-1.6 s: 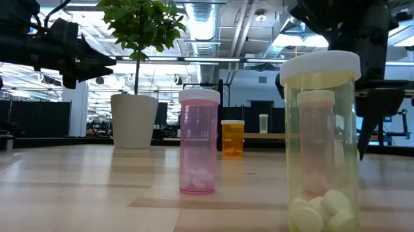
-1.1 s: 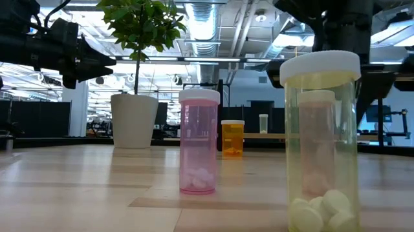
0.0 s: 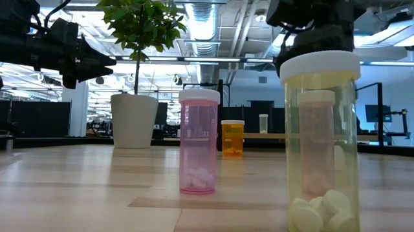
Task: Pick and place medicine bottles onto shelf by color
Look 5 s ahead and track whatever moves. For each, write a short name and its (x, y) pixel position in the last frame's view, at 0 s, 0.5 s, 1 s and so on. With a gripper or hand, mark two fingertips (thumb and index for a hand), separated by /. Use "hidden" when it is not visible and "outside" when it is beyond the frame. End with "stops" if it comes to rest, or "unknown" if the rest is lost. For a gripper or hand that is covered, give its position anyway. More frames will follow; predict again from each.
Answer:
small yellow pill bottle: (332, 158) (331, 158) (331, 158) (327, 158) (322, 157) (317, 157) (314, 157) (315, 157) (315, 156) (308, 154) (295, 150)
robot's right gripper: (317, 127)/(328, 139) (330, 130)/(305, 136) (395, 161)/(334, 156) (373, 159)/(315, 150) (363, 190)/(309, 178) (325, 176)/(296, 170) (263, 115)/(254, 118) (306, 143)/(291, 145) (327, 183)/(297, 176) (317, 181)/(291, 174) (303, 177)/(288, 173)

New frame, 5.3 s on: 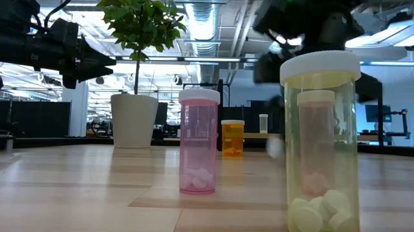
small yellow pill bottle: (287, 148) (239, 89) (240, 79) (276, 96) (283, 108) (290, 120) (292, 130) (275, 133) (258, 135) (244, 137) (244, 135)
robot's right gripper: (287, 166)/(279, 164) (219, 84)/(217, 90) (223, 67)/(221, 78) (269, 96)/(266, 104) (284, 117)/(283, 122) (287, 131)/(286, 135) (281, 129)/(281, 132) (251, 122)/(253, 126) (232, 127)/(236, 131) (228, 136)/(233, 140) (228, 136)/(233, 139)

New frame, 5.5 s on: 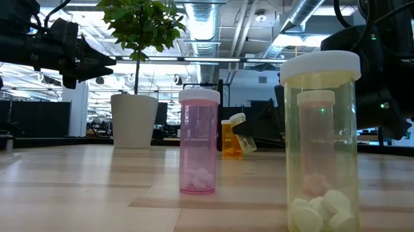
small yellow pill bottle: (243, 133) (241, 138) (226, 147) (222, 150) stops
robot's right gripper: (228, 133)/(234, 136) (228, 133)/(234, 137) (226, 130)/(232, 134) (221, 103)/(229, 110) (213, 114)/(225, 122) (200, 132)/(215, 138) (203, 137)/(217, 141) (204, 140)/(217, 142) (203, 139)/(215, 141) (205, 139)/(220, 142) (202, 151)/(217, 153)

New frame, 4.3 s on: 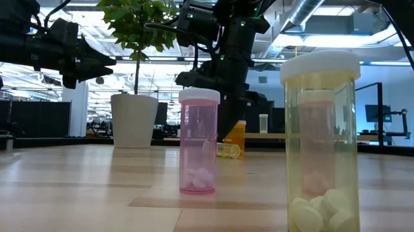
small yellow pill bottle: (221, 150) (221, 150) (220, 150) (220, 150) (220, 148) (212, 123) (243, 87) (284, 69) (303, 86) (286, 100) (279, 108)
hand on the left: outside outside outside (42, 100)/(49, 104) (95, 101)/(102, 105) (159, 108)/(166, 111) (221, 92)/(227, 92) (262, 79)/(267, 75) outside outside outside
hand on the right: outside outside outside (54, 104)/(63, 103) outside (177, 104)/(185, 104) (229, 103)/(238, 108) (273, 103)/(281, 111) outside outside outside
robot's right gripper: (205, 140)/(218, 141) (202, 140)/(217, 142) (200, 152)/(215, 154) (199, 160)/(212, 162) (197, 156)/(210, 158) (187, 126)/(200, 126) (216, 86)/(227, 88) (265, 65)/(274, 68) (282, 74)/(292, 77) (276, 96)/(285, 99) (271, 106)/(280, 108)

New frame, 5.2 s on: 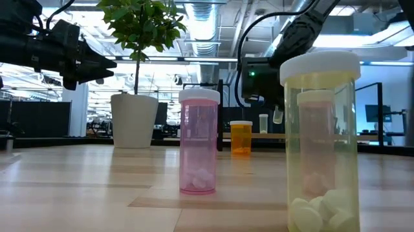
small yellow pill bottle: (279, 110) (282, 114) (284, 118) (285, 120) (288, 125) (289, 126) (289, 127) stops
robot's right gripper: (273, 111)/(282, 112) (276, 113)/(285, 114) (278, 121)/(287, 120) (279, 126)/(288, 125) (279, 126)/(288, 125) (278, 127)/(287, 126) (278, 127)/(287, 127) (276, 131)/(289, 131) (274, 129)/(289, 128) (274, 120)/(291, 119) (275, 103)/(293, 103)

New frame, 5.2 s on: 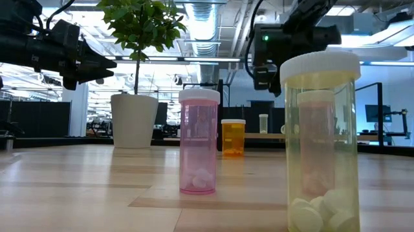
small yellow pill bottle: (290, 130) (290, 130) (290, 130) (290, 130) (290, 130) (290, 130) (290, 130) (290, 130) (289, 129) (287, 120) (286, 109)
robot's right gripper: (275, 99)/(293, 98) (280, 99)/(299, 104) (279, 113)/(298, 117) (274, 127)/(292, 129) (282, 130)/(300, 131) (279, 134)/(297, 136) (278, 134)/(296, 135) (275, 139)/(293, 140) (277, 139)/(288, 140) (272, 130)/(281, 131) (266, 107)/(275, 107)

